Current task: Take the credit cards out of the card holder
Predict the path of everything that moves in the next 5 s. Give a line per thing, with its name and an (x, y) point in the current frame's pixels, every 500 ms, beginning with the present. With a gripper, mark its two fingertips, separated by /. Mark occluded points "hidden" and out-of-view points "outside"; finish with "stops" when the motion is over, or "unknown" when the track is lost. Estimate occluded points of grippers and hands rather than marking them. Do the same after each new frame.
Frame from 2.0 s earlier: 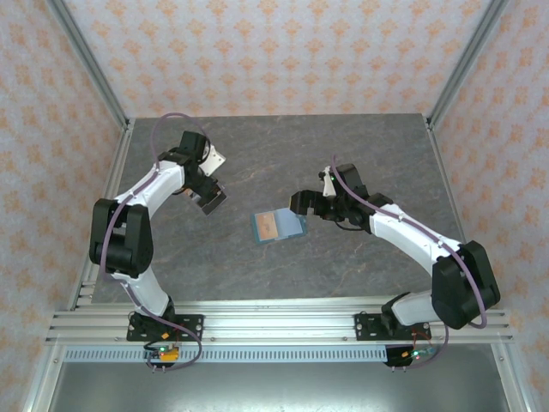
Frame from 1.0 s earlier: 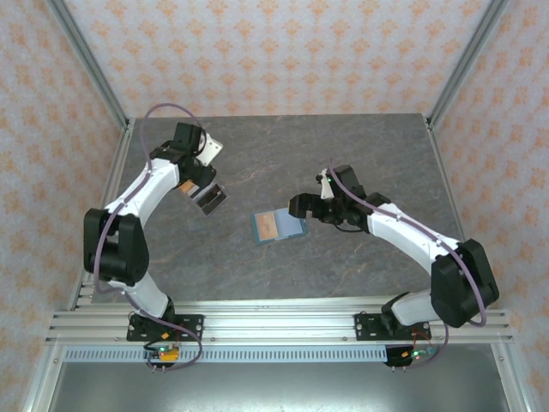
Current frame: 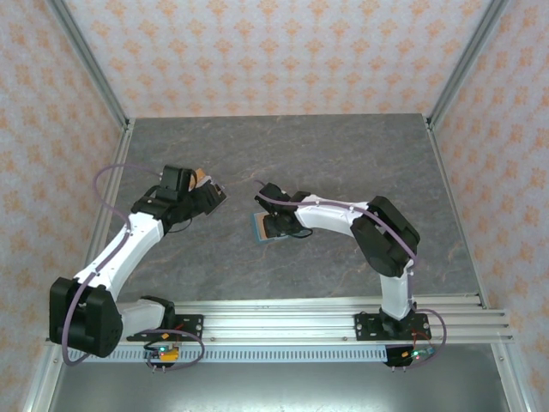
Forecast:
robot's left gripper: (192, 207)/(213, 196) (238, 222)/(250, 215) (255, 228)/(262, 223) (258, 224)/(266, 219) (257, 226)/(266, 221) (261, 225)/(266, 222) (262, 220)/(262, 220) (268, 218)/(278, 213) (266, 217)/(275, 213) (262, 225)/(269, 221) (265, 227)/(272, 223)
robot's right gripper: (273, 230)/(287, 227) (275, 229)/(284, 227) (278, 227)/(284, 227) (280, 227)/(283, 227) (280, 227)/(283, 227) (280, 227)/(283, 227) (277, 230)/(288, 229) (292, 215)/(308, 216) (292, 217)/(299, 217) (282, 225)/(286, 225) (283, 229)/(287, 229)

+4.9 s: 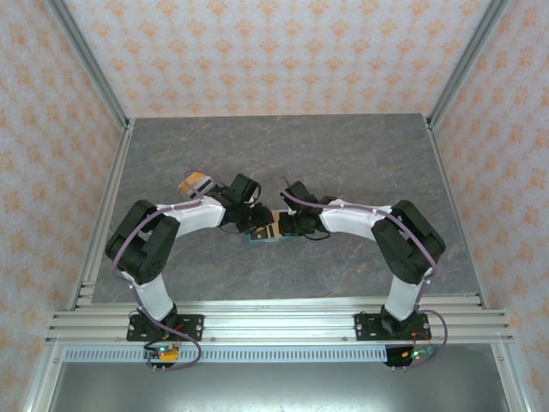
orange credit card: (274, 224) (274, 224) (274, 223) (263, 221) (238, 200) (214, 173) (200, 177) (193, 181) (193, 182) (194, 183) hidden
robot's left gripper: (265, 226)/(271, 223) (267, 227)/(273, 224) (269, 224)/(271, 223) (260, 225)/(261, 225) (232, 200)/(232, 200) (210, 182)/(210, 182) (190, 167)/(190, 167) (187, 172)/(187, 172) (190, 178)/(190, 178) (184, 174)/(192, 179) (186, 162)/(199, 163)
robot's right gripper: (283, 228)/(287, 228) (283, 228)/(287, 228) (283, 227)/(287, 227) (283, 227)/(287, 227) (278, 227)/(292, 228) (285, 212)/(313, 214) (292, 212)/(321, 213) (292, 210)/(321, 211) (292, 210)/(322, 211) (292, 212)/(321, 213) (284, 220)/(308, 219)

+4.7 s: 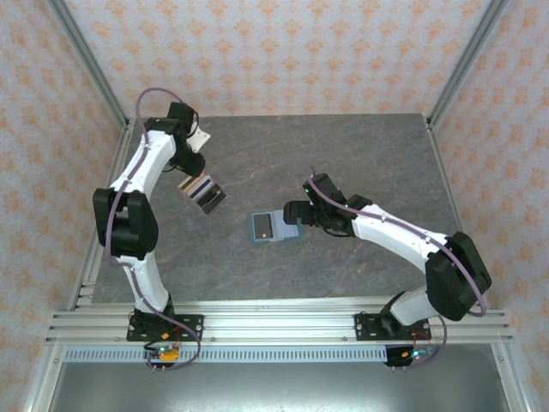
robot's left gripper: (187, 167)/(196, 172) (195, 185)/(208, 184) (218, 212)/(230, 208) (242, 224)/(252, 220) (252, 227)/(255, 226) stops
robot's right gripper: (290, 214)/(319, 214) (274, 225)/(290, 225) (264, 221)/(271, 222) (272, 221)/(278, 222) (274, 222)/(279, 223) (272, 222)/(276, 223) (270, 223)/(274, 224) (268, 224)/(272, 225) (267, 225)/(270, 226) (270, 224)/(270, 224) (274, 223)/(274, 223)

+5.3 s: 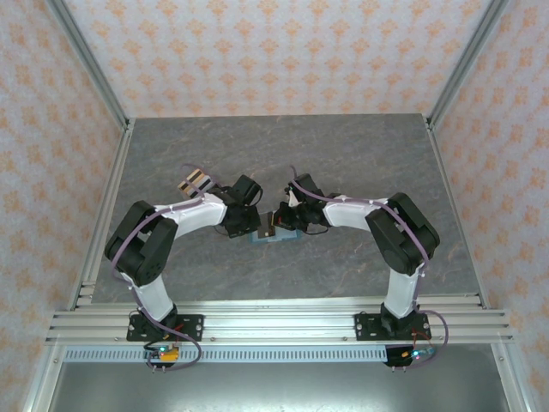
black credit card: (266, 225) (267, 225) (267, 224) (268, 223) (277, 212) (279, 186) (275, 179) (271, 179) (266, 182) (241, 192) (222, 187)
robot's left gripper: (251, 229)/(251, 229) (256, 227)/(256, 227) (257, 227)/(257, 227) (257, 227)/(257, 227) (255, 225)/(258, 223) (246, 199)/(261, 189) (262, 188)/(274, 177) (265, 178)/(269, 174) (267, 179)/(267, 179) (238, 191)/(238, 191) (214, 185)/(214, 185)
robot's right gripper: (274, 223)/(274, 223) (275, 223)/(275, 223) (271, 221)/(274, 222) (272, 224)/(273, 224) (283, 211)/(283, 211) (287, 187)/(287, 187) (278, 181)/(278, 181) (278, 180)/(278, 180) (278, 183)/(280, 187) (285, 189)/(302, 199) (289, 196)/(309, 206)

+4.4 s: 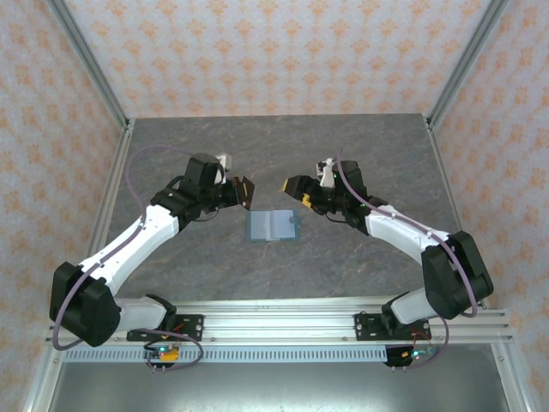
black credit card: (245, 193) (226, 188) (207, 184) (207, 191) stops
robot's left gripper: (244, 190)/(244, 190) (216, 186)/(217, 186) (208, 183)/(208, 183) (209, 188)/(209, 188) (208, 189)/(208, 189) (204, 176)/(212, 180) (216, 177)/(227, 177) (238, 207)/(248, 205) (248, 228)/(257, 227) (250, 231)/(259, 229) (251, 233)/(257, 232)
robot's right gripper: (284, 188)/(299, 198) (289, 196)/(308, 206) (290, 195)/(310, 205) (290, 197)/(311, 206) (290, 197)/(311, 206) (291, 197)/(311, 206) (283, 210)/(303, 214) (291, 225)/(302, 227) (289, 228)/(297, 230) stops

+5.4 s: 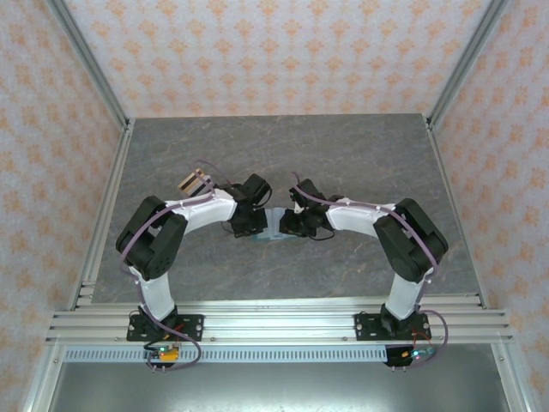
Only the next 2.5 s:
robot's left gripper: (258, 232)/(258, 232) (257, 212)/(267, 210) (168, 198)/(200, 186) (147, 207)/(180, 198) (155, 207)/(187, 203) (159, 202)/(189, 198)
robot's right gripper: (282, 230)/(288, 231) (285, 212)/(303, 214) (336, 164)/(368, 171) (375, 187)/(406, 196) (374, 189)/(404, 196) (370, 188)/(400, 194)

